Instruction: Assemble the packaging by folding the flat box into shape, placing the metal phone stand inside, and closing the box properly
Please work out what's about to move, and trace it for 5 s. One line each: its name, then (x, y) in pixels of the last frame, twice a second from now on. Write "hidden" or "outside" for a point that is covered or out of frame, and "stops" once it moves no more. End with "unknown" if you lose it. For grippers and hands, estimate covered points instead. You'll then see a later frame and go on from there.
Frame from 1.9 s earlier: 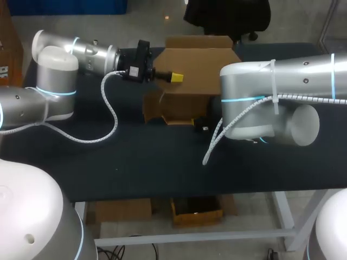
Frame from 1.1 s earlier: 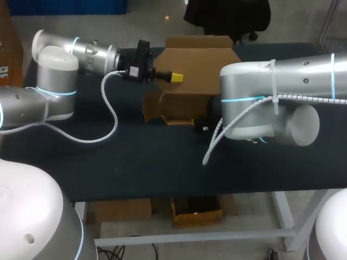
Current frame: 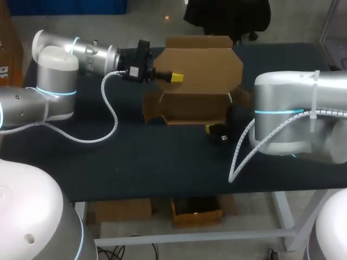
robot's right gripper: (211, 128) (232, 129) (254, 130) (263, 125) (268, 122) (259, 118) (254, 112) (249, 108) (245, 107) (243, 109) (239, 111)

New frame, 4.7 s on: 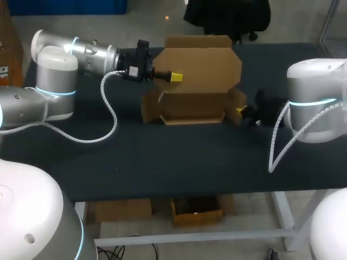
robot's right gripper: (242, 110) (238, 111) (234, 114) (228, 117) (226, 121) (232, 130) (240, 134) (248, 130) (248, 121) (242, 115) (236, 110)

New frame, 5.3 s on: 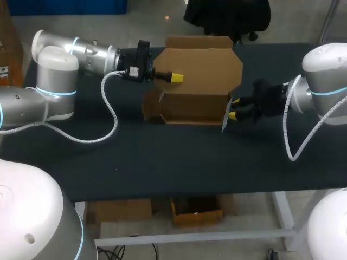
robot's right gripper: (234, 109) (230, 108) (227, 109) stops

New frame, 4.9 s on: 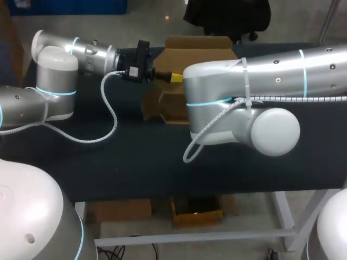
cardboard box: (194, 84) (194, 84) (194, 86) (195, 88) (199, 91) (208, 94) (217, 91) (223, 85) (230, 79) (226, 70) (211, 68)
robot's left gripper: (178, 77) (179, 77) (180, 72) (174, 61) (166, 61) (158, 59) (148, 61) (137, 64) (127, 73) (120, 75) (117, 76)
robot's right gripper: (227, 109) (227, 109) (225, 109) (225, 109) (228, 109) (232, 107) (237, 107) (241, 106) (242, 102) (236, 99) (234, 100)

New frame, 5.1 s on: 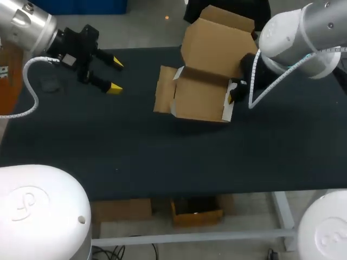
cardboard box: (208, 68) (205, 70) (200, 79) (197, 86) (193, 93) (191, 97) (191, 99) (191, 102) (187, 109) (188, 116) (189, 116)
robot's left gripper: (117, 76) (115, 75) (111, 79) (107, 81) (109, 87) (113, 90) stops
robot's right gripper: (233, 100) (235, 103) (236, 107) (236, 110) (233, 115) (231, 118) (231, 118) (231, 118) (228, 123) (229, 131) (230, 131)

